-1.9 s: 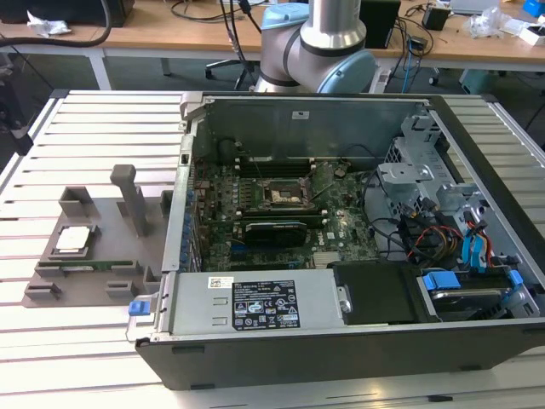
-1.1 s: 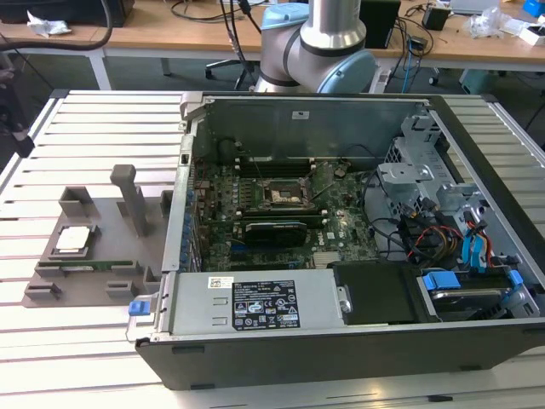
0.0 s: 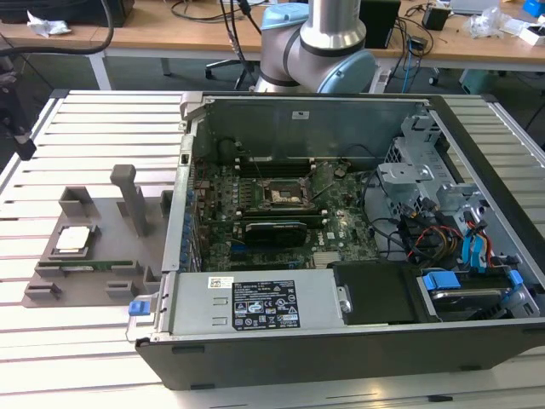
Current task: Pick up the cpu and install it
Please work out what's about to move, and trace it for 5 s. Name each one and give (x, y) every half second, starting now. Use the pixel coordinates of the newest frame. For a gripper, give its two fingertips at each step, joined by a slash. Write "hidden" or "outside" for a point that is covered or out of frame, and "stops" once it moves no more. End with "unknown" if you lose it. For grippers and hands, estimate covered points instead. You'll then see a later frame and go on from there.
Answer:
gripper: (35, 160)/outside (39, 166)/outside (40, 168)/outside (41, 170)/outside (42, 171)/outside (43, 173)/outside (44, 174)/outside (45, 176)/outside (46, 177)/(1, 178) stops

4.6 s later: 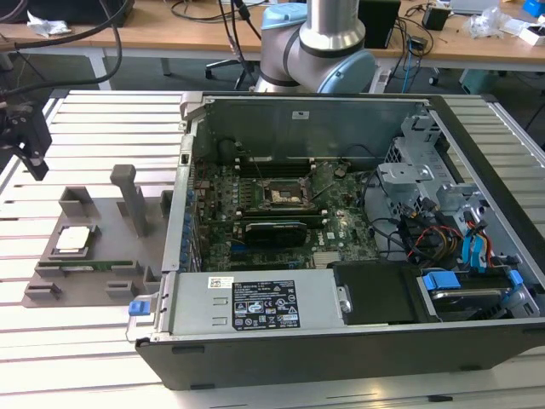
gripper: (47, 179)/(2, 180) (48, 180)/(3, 181) (49, 182)/(4, 183) (50, 183)/(6, 184) (50, 184)/(7, 186) (52, 186)/(8, 187) (53, 188)/(9, 189) (54, 190)/(11, 191) (55, 191)/(12, 192) stops

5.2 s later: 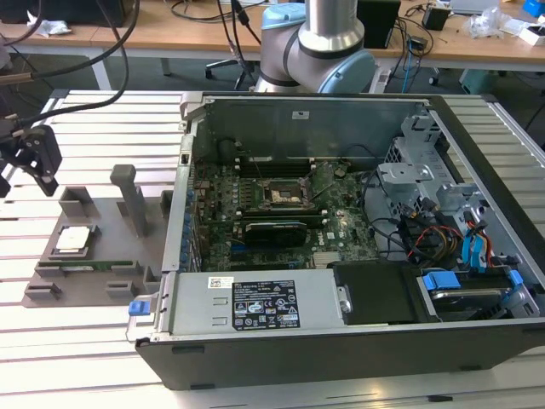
gripper: (57, 194)/(14, 195) (58, 196)/(15, 197) (59, 197)/(17, 199) (60, 199)/(18, 200) (61, 201)/(19, 202) (61, 202)/(20, 203) (63, 204)/(21, 205) (64, 205)/(23, 207) (64, 207)/(24, 208) stops

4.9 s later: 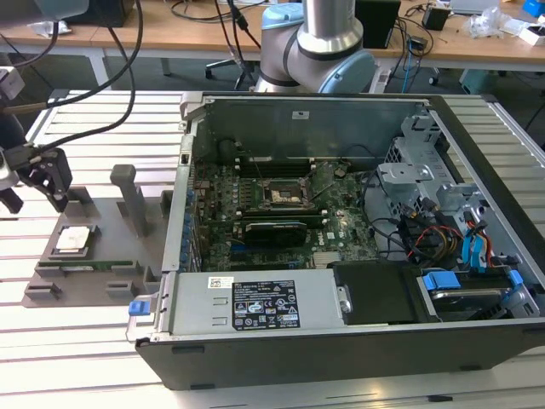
gripper: (66, 210)/(26, 211) (67, 211)/(27, 212) (68, 212)/(28, 213) (69, 213)/(29, 215) (70, 215)/(30, 216) (70, 216)/(31, 217) (71, 217)/(32, 218) (72, 218)/(33, 220) stops

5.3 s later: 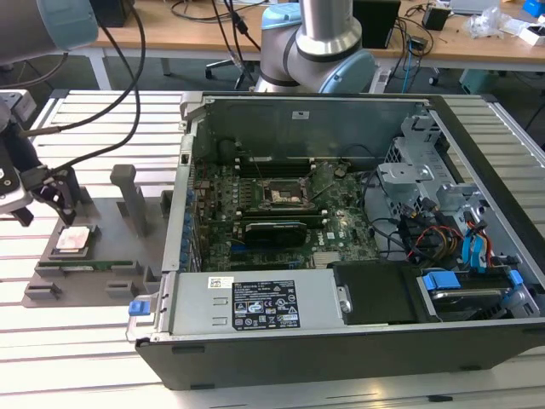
gripper: (74, 222)/(36, 224) (75, 223)/(37, 225) (76, 224)/(38, 226) (76, 225)/(38, 227) (77, 226)/(39, 228) (78, 227)/(40, 229) (79, 229)/(41, 230) stops

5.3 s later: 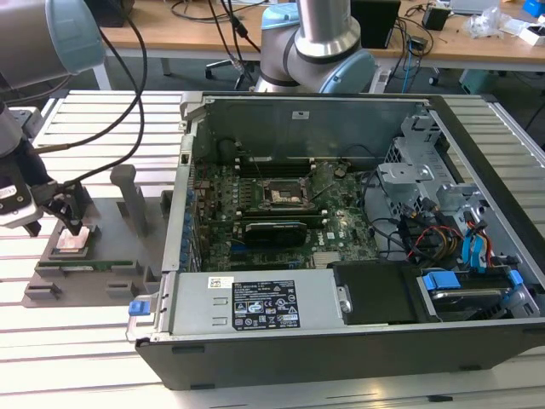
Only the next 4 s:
gripper: (81, 232)/(44, 233) (81, 233)/(44, 234) (81, 233)/(44, 235) (80, 238)/(43, 239) (86, 238)/(49, 240) (91, 239)/(55, 241) (95, 241)/(59, 242) stops

